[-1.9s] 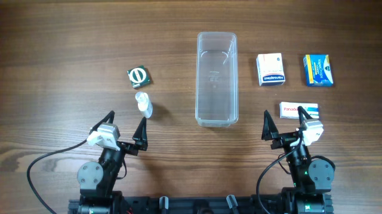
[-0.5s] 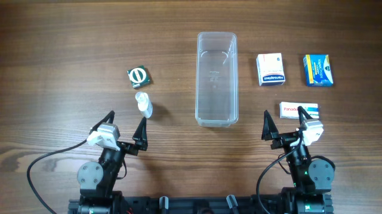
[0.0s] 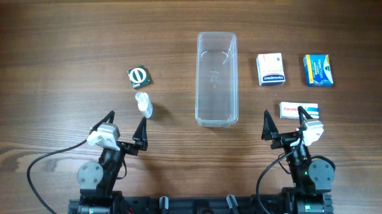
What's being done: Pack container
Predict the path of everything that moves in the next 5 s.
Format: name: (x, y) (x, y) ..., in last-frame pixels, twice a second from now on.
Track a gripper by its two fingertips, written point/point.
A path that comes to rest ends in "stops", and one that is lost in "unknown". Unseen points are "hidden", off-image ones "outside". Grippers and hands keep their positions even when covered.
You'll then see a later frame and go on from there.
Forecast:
white Hansaplast box: (270, 70) (270, 70) (270, 70) (270, 70) (270, 70) (270, 70) (270, 69) (271, 69) (270, 67) (244, 53) (225, 64)
right gripper: (266, 110)/(300, 106) (280, 110)/(322, 100) (276, 64)/(310, 64) (260, 63)/(292, 62) (257, 65)/(290, 65) (256, 68)/(289, 68) (255, 70)/(287, 70) (257, 70)/(285, 70) (258, 68)/(285, 68) (233, 63)/(261, 62) (212, 68)/(240, 67)

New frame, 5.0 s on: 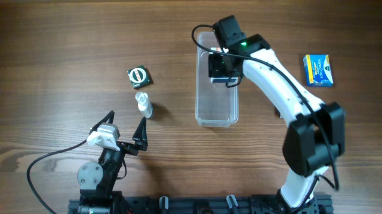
white Hansaplast box: (224, 65) (218, 64) (216, 70) (216, 72) stops
blue and yellow VapoDrops box: (318, 70) (318, 70) (318, 70) (318, 70) (318, 70) (318, 70) (318, 70) (318, 70) (318, 71) (258, 36) (232, 83)
right gripper: (210, 68)/(238, 68) (205, 67)/(232, 67) (211, 69)/(239, 68) (257, 60)/(285, 60) (302, 51)/(331, 51) (315, 57)/(343, 57) (315, 67)/(342, 68) (309, 71)/(336, 73) (309, 72)/(332, 73) (253, 48)/(276, 41) (223, 57)/(248, 55)

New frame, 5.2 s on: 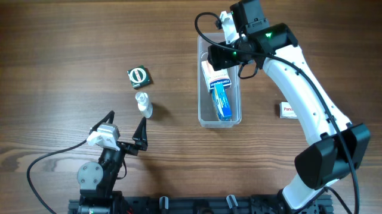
blue and yellow VapoDrops box: (221, 102) (221, 102) (221, 102) (221, 102) (218, 100) (213, 105) stops
right gripper: (211, 61)/(238, 60) (227, 79)/(241, 78) (224, 97)/(233, 96) (225, 100)/(232, 99) (220, 101)/(227, 100) (212, 98)/(219, 97) (255, 66)/(270, 75) (288, 65)/(303, 87) (295, 88)/(302, 119) (301, 89)/(308, 120) (298, 89)/(305, 119)

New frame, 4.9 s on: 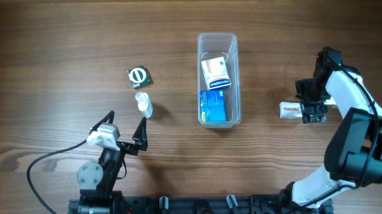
white Panadol box: (299, 111) (299, 111) (299, 111) (299, 111) (299, 111) (298, 102) (273, 52) (228, 37) (225, 58) stops
right gripper: (298, 89)/(306, 119) (298, 89)/(305, 119) (297, 89)/(304, 119) (296, 93)/(302, 121) (298, 99)/(302, 118) (299, 90)/(304, 110) (271, 50)/(282, 65) (222, 42)/(237, 47) (213, 55)/(236, 56) (221, 53)/(251, 57) (252, 49)/(280, 62)

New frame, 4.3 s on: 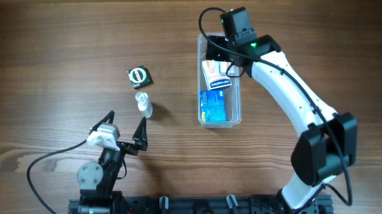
left gripper: (113, 111)/(145, 117) (113, 111)/(145, 117) (113, 111)/(145, 117) (113, 111)/(145, 117) (116, 107)/(149, 117) (119, 103)/(153, 117) (121, 97)/(154, 103) (123, 93)/(155, 92) (126, 97)/(157, 97) (129, 99)/(155, 99) (133, 100)/(153, 100)
right gripper: (209, 54)/(239, 55) (240, 50)/(268, 60) (271, 47)/(298, 65) (302, 43)/(327, 70) stops

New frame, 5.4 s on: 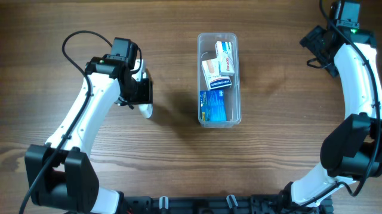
small white bottle: (144, 105) (144, 105) (144, 105) (144, 105) (146, 103) (156, 88) (205, 78) (219, 86) (224, 95) (228, 101) (229, 102)
left gripper: (135, 98)/(150, 98) (136, 98)/(150, 98) (136, 98)/(149, 98) (137, 98)/(149, 98) (138, 96)/(149, 96) (146, 83)/(157, 83) (192, 75)/(203, 75) (209, 82)/(221, 81) (217, 89)/(229, 88) (221, 93)/(234, 92) (219, 92)/(236, 90)

